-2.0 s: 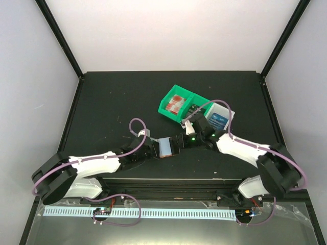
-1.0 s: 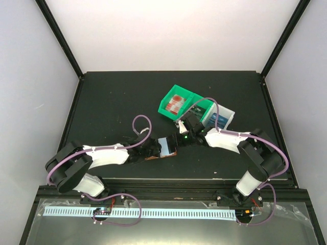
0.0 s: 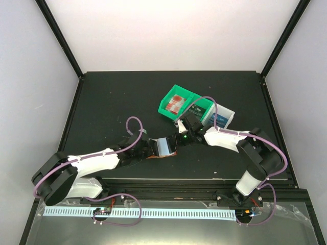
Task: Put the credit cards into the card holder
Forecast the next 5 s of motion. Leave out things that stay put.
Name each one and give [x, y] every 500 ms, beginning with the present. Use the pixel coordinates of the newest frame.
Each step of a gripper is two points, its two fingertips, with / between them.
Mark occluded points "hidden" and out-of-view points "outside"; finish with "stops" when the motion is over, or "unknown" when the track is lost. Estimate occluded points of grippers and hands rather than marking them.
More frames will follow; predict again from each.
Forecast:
black credit card: [153, 147] [155, 146] [154, 146] [154, 145] [156, 144] [158, 144] [159, 145] [160, 145] [161, 145] stops
left gripper: [153, 145]/[153, 150] [153, 145]/[154, 149] [153, 145]/[153, 149] [152, 145]/[153, 149] [153, 144]/[154, 148] [154, 143]/[155, 148] [155, 144]/[156, 148] [157, 144]/[157, 148] [158, 145]/[159, 148] stops
right gripper: [168, 140]/[170, 151] [168, 140]/[170, 150] [168, 140]/[170, 150] [169, 140]/[171, 150] [173, 138]/[175, 148] [177, 136]/[179, 145] stops

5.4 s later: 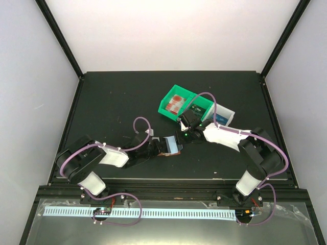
left gripper: [160, 145]/[161, 149] [163, 145]/[163, 149] [165, 145]/[165, 149] [166, 145]/[166, 149] [165, 145]/[165, 149] [169, 144]/[168, 148] [170, 143]/[169, 147] [170, 143]/[169, 147] [169, 143]/[168, 148] [163, 145]/[163, 149] [163, 145]/[163, 150]

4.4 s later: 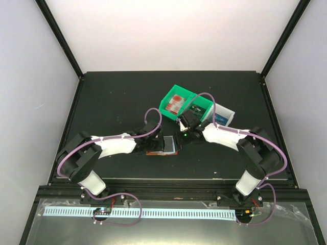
black credit card: [168, 144] [169, 144] [169, 144] [169, 144] [168, 144] [167, 143] [164, 144] [158, 146] [150, 149] stops
left gripper: [163, 144]/[163, 149] [163, 145]/[163, 149] [163, 145]/[163, 150] [163, 145]/[163, 150] [163, 145]/[163, 150] [163, 145]/[163, 150] [159, 146]/[159, 150] [152, 144]/[151, 150] [143, 141]/[142, 149] [150, 146]/[147, 153] [147, 148]/[145, 155]
right gripper: [175, 137]/[178, 147] [177, 136]/[179, 146] [175, 136]/[178, 147] [173, 136]/[177, 147] [172, 137]/[176, 148] [171, 137]/[174, 148] [168, 138]/[171, 149] [162, 140]/[166, 151] [153, 144]/[159, 156] [157, 135]/[161, 147] [156, 138]/[160, 149]

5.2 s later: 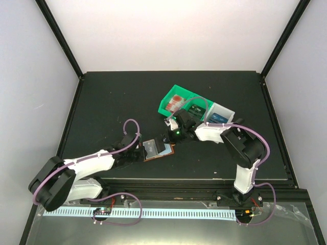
right gripper: [156, 140]/[159, 151] [155, 140]/[158, 152] [154, 141]/[158, 152] [155, 140]/[159, 151] [155, 140]/[158, 151] [153, 141]/[157, 152] [153, 141]/[157, 152] [154, 141]/[157, 153] [153, 141]/[157, 153] [155, 139]/[159, 148] [156, 136]/[161, 143]

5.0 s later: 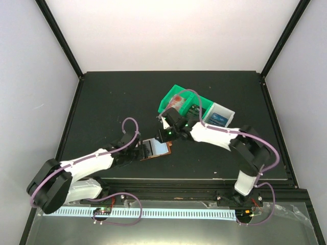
left gripper: [148, 150]/[147, 155] [152, 139]/[151, 147] [160, 133]/[158, 143] [165, 136]/[160, 143] [166, 138]/[160, 144] [167, 138]/[161, 144] stops
right gripper: [156, 136]/[161, 142] [186, 117]/[188, 125] [210, 110]/[211, 119] [208, 120]/[213, 127] [212, 120]/[217, 125] [213, 117]/[218, 122] [213, 116]/[218, 121] stops

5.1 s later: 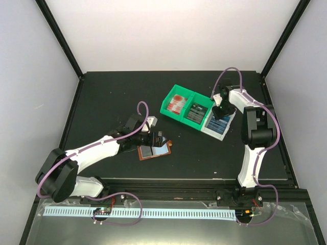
left gripper: [169, 139]/[162, 145] [169, 139]/[162, 145] [169, 139]/[162, 145] [169, 139]/[162, 145] [169, 139]/[163, 145] [169, 139]/[163, 145] [170, 137]/[165, 144] [183, 128]/[181, 135] [197, 122]/[194, 128] [198, 118]/[195, 124] [197, 118]/[194, 125]
right gripper: [215, 114]/[219, 119] [215, 113]/[220, 118] [217, 112]/[222, 117] [218, 110]/[223, 114] [219, 109]/[224, 113] [219, 110]/[224, 114] [216, 110]/[221, 114] stops

